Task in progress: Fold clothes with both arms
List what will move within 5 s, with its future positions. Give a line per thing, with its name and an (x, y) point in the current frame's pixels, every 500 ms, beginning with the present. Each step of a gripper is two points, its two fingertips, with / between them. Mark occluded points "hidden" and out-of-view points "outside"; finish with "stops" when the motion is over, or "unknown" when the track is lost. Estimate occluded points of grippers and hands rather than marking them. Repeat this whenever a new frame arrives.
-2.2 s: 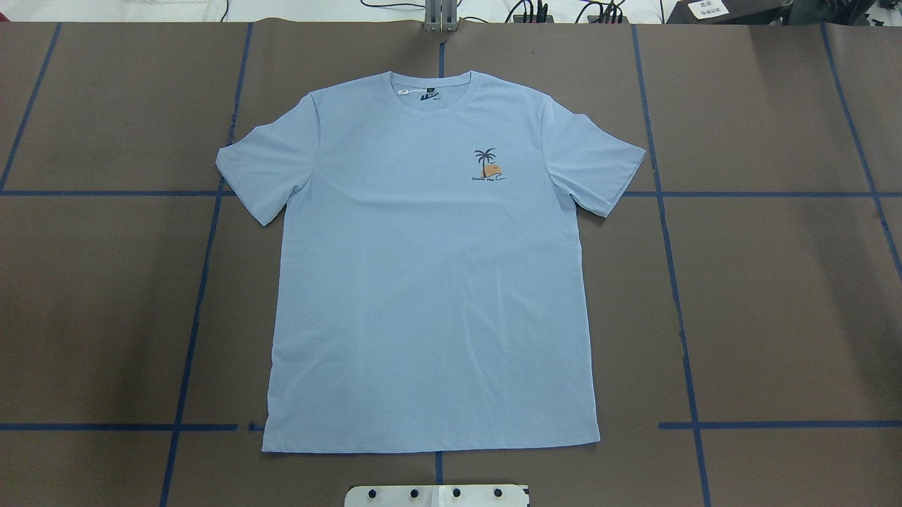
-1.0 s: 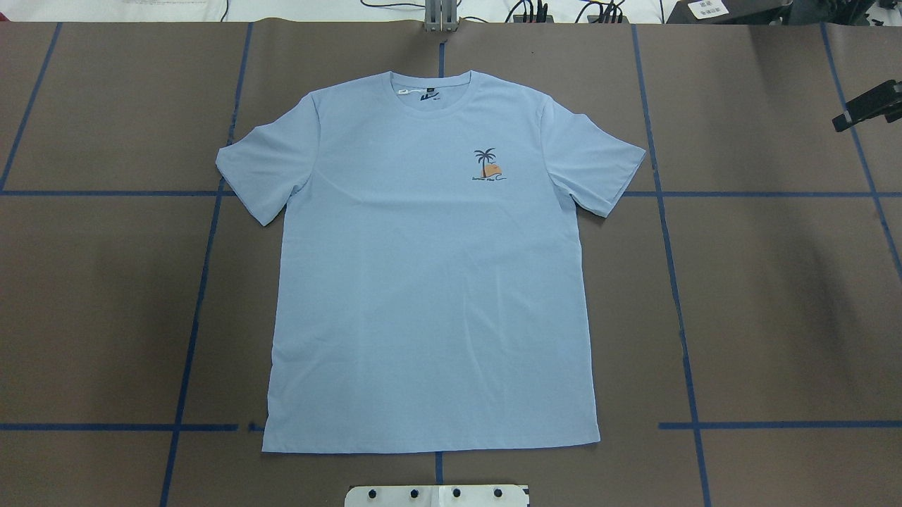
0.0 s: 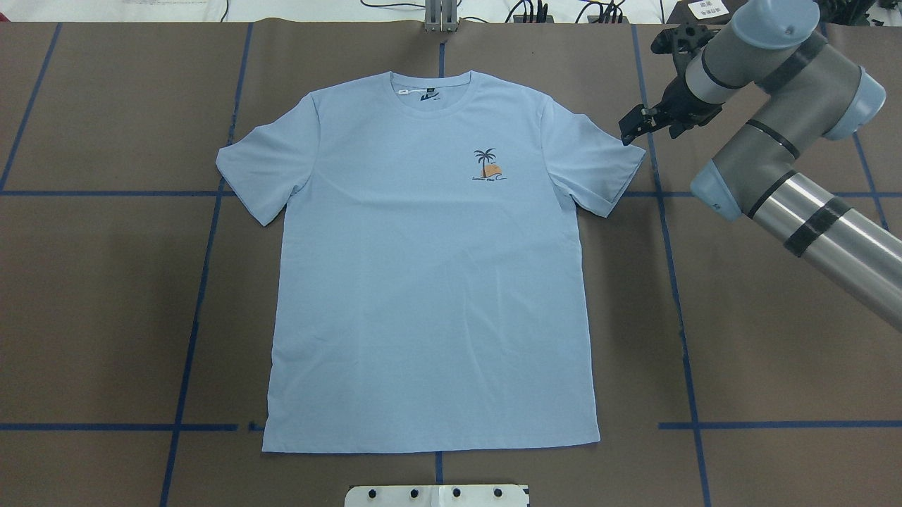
robot's left gripper: outside outside outside outside outside outside outside outside (21, 78)/(75, 76) (151, 128)/(202, 120) (190, 147)/(237, 137)
robot's right gripper: (625, 142)/(669, 135) (618, 155)/(660, 147) (624, 156)/(646, 152) (629, 151)/(630, 151) (596, 153)/(596, 152) (521, 129)/(522, 129) (481, 113)/(487, 112) (462, 116)/(501, 111) (497, 113)/(550, 114) (602, 111)/(658, 110) (649, 124)/(706, 115)

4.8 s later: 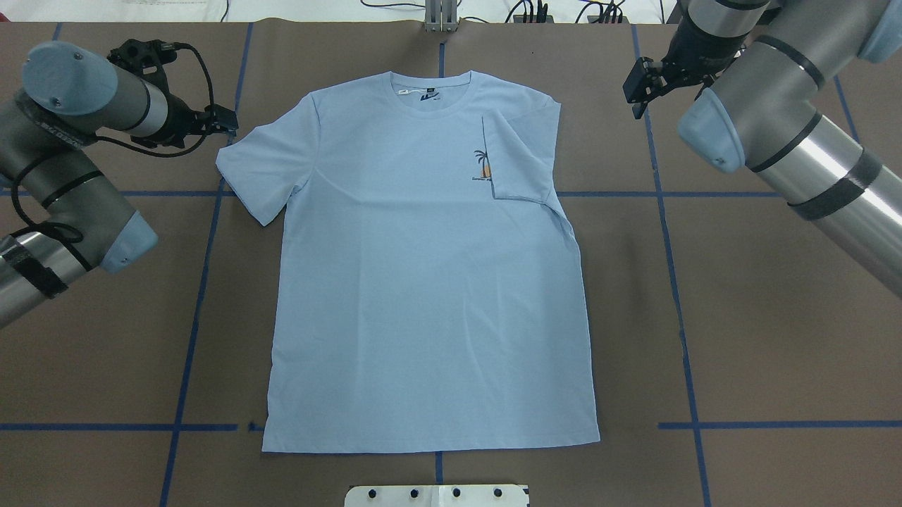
robot's left gripper: (184, 142)/(232, 133) (196, 155)/(242, 145) (204, 167)/(249, 158) (206, 164)/(246, 156) (208, 164)/(243, 157) (228, 160)/(231, 159) (247, 147)/(249, 147) (334, 141)/(335, 140) (380, 131)/(383, 130) (362, 140)/(400, 129) (286, 174)/(337, 167)
robot's right gripper: (638, 116)/(695, 108) (659, 133)/(716, 128) (652, 143)/(708, 140) (641, 147)/(697, 146) (639, 146)/(696, 145) (639, 146)/(695, 145) (639, 146)/(695, 145) (639, 147)/(696, 146) (640, 150)/(696, 149) (631, 157)/(687, 156) (572, 225)/(626, 227)

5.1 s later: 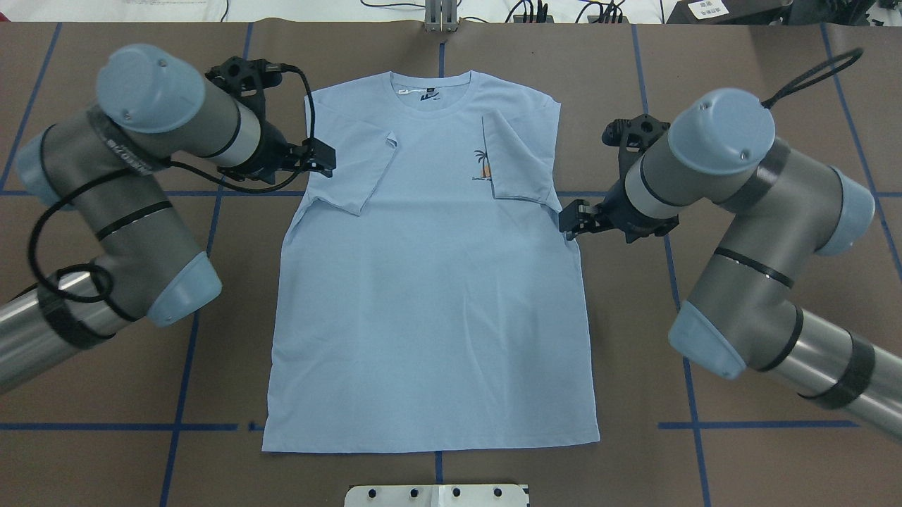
robot's left gripper: (274, 179)/(326, 173) (215, 202)/(271, 199) (212, 202)/(269, 199) (211, 202)/(268, 199) (209, 203)/(266, 200) (208, 203)/(265, 201) (207, 204)/(264, 201) (193, 264)/(250, 250) (229, 384)/(284, 362) (240, 439)/(295, 416) (242, 445)/(293, 425)
robot's right gripper: (570, 238)/(625, 240) (549, 355)/(607, 361) (560, 415)/(617, 421) (568, 427)/(623, 433) (569, 428)/(615, 433) (581, 429)/(598, 431) (588, 427)/(589, 427) (586, 414)/(587, 414) (585, 402)/(586, 402) stops

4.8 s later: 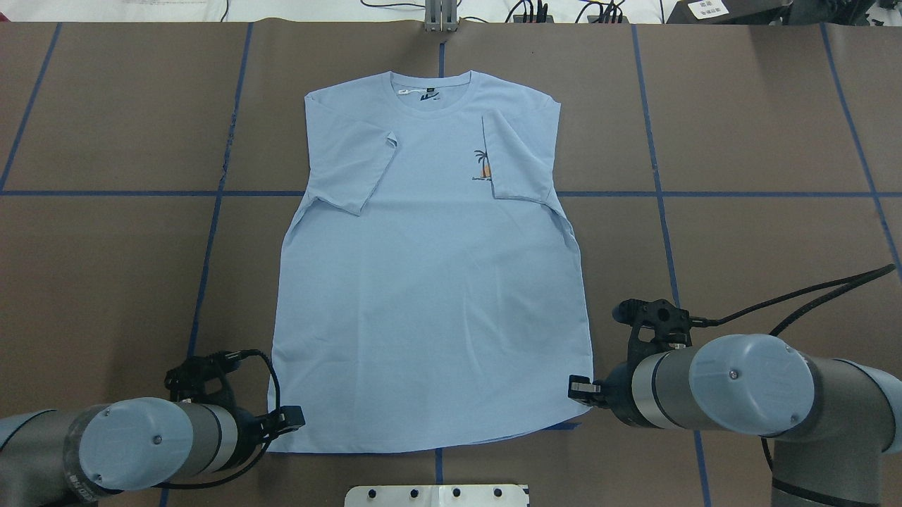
light blue t-shirt: (431, 269) (431, 269) (431, 269) (431, 269) (431, 269) (431, 272) (434, 288) (444, 336) (448, 353) (446, 324) (446, 291)
robot's left gripper: (240, 445)/(294, 423) (250, 443)/(288, 428) (254, 442)/(286, 429) (257, 443)/(286, 432) (269, 442)/(283, 437) (277, 438)/(278, 438) (271, 457)/(271, 457) outside outside (273, 455)/(273, 455) (280, 374)/(280, 373)
robot's right gripper: (587, 397)/(588, 398) (587, 397)/(588, 397) (588, 397)/(589, 398) (589, 397)/(590, 397) (589, 397)/(590, 397) (590, 398)/(591, 398) (598, 431)/(599, 431) (653, 506)/(655, 506) (651, 502)/(653, 503) (615, 384)/(616, 384) (597, 287)/(598, 288)

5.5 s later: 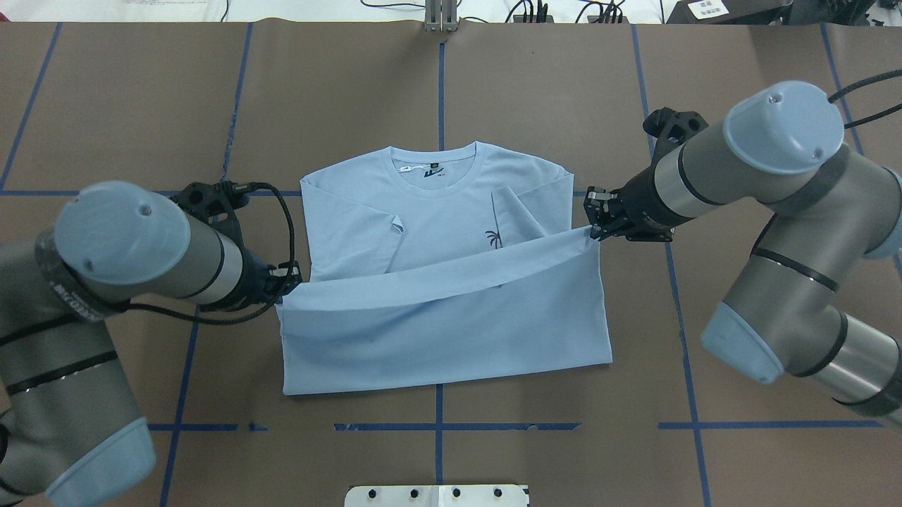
light blue t-shirt: (444, 273) (442, 263) (441, 254) (440, 246) stops
robot's left gripper: (278, 300)/(278, 300) (279, 213)/(279, 212) (281, 184)/(281, 184) (282, 184)/(282, 184) (285, 182)/(286, 182) (292, 179)/(292, 179) (278, 183)/(306, 172) (267, 179)/(315, 161) stops
robot's right gripper: (594, 234)/(595, 235) (581, 171)/(582, 171) (567, 150)/(568, 151) (575, 148)/(576, 149) (572, 152)/(573, 152) (572, 154)/(573, 154) (555, 152)/(585, 164) (553, 170)/(600, 187) (564, 254)/(613, 266) (566, 290)/(613, 299) (576, 299)/(600, 303)

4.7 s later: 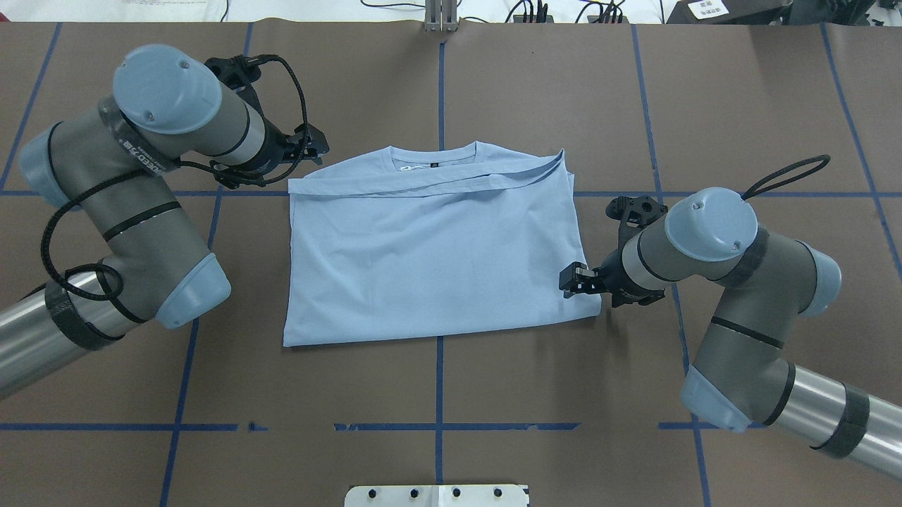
light blue t-shirt: (441, 245) (441, 245) (464, 268) (488, 307) (510, 348) (519, 363) stops
robot's left gripper: (265, 180)/(317, 160) (265, 179)/(317, 160) (265, 178)/(317, 159) (266, 178)/(318, 158) (267, 178)/(319, 158) (282, 237)/(333, 213) (320, 355)/(364, 319) (322, 392)/(362, 356) (324, 388)/(360, 356) (325, 386)/(357, 357) (333, 381)/(351, 363)
robot's right gripper: (567, 293)/(613, 301) (583, 301)/(594, 303) (611, 333)/(612, 334) (630, 453)/(631, 453) outside (589, 406)/(644, 414) (592, 313)/(646, 329) (597, 289)/(651, 305) stops

